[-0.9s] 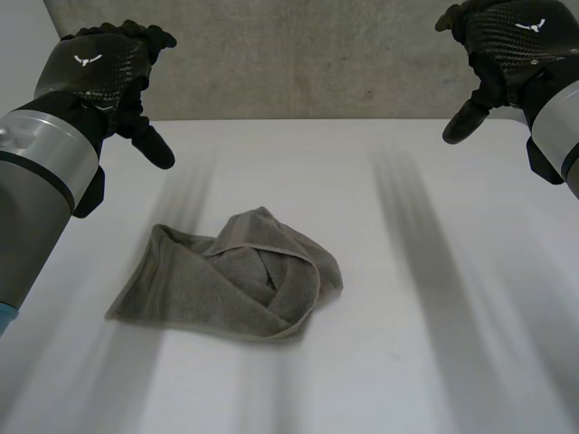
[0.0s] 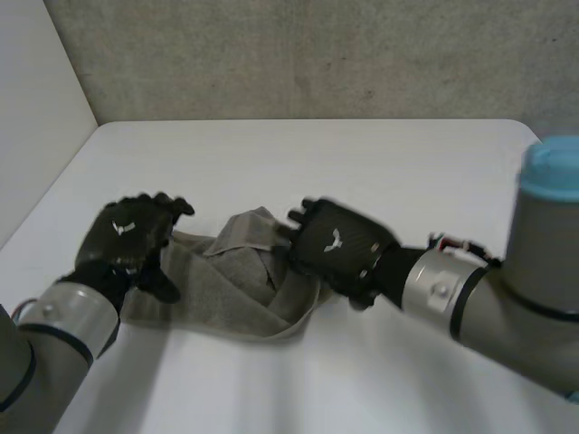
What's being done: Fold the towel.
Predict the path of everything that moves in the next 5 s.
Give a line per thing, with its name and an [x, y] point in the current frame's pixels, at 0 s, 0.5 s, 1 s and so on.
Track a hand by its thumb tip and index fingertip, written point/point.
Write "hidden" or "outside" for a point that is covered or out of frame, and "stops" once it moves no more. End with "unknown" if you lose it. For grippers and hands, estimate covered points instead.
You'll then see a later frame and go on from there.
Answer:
gray towel: [233, 279] [239, 261] [247, 175] [266, 260] [266, 258] [263, 258] [259, 256] [255, 255] [268, 225] [311, 271] [307, 274]
left hand: [175, 297]/[191, 212] [191, 288]/[204, 240] [189, 177]/[199, 140] [199, 282]/[209, 253] [167, 263]/[175, 237] [166, 263]/[175, 239] [166, 263]/[175, 239] [166, 263]/[175, 239] [172, 223]/[180, 197] [194, 243]/[208, 216] [192, 259]/[211, 223]
right hand: [337, 289]/[278, 250] [315, 275]/[279, 244] [336, 212]/[314, 182] [379, 333]/[329, 272] [396, 307]/[363, 245] [377, 328]/[346, 281] [366, 309]/[342, 274] [354, 290]/[338, 266] [404, 192]/[390, 177] [416, 214]/[402, 204] [414, 245]/[399, 234]

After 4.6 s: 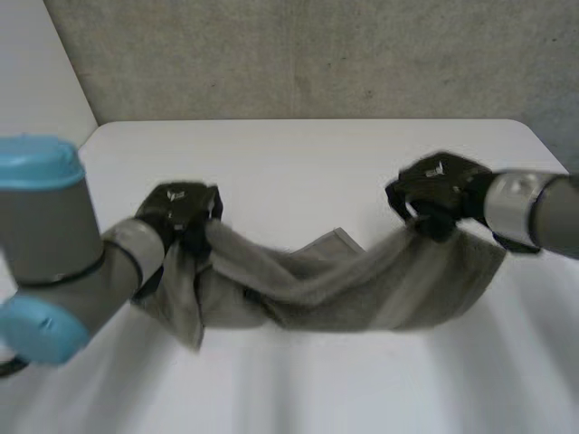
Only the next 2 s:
gray towel: [321, 284] [304, 272] [287, 259] stops
left hand: [200, 250]/[214, 223] [190, 262]/[210, 223] [181, 273]/[206, 223] [157, 305]/[184, 242] [129, 342]/[158, 266]
right hand: [416, 226]/[402, 216] [414, 250]/[398, 238] [411, 274]/[394, 260] [411, 280]/[396, 266] [412, 283]/[398, 268]

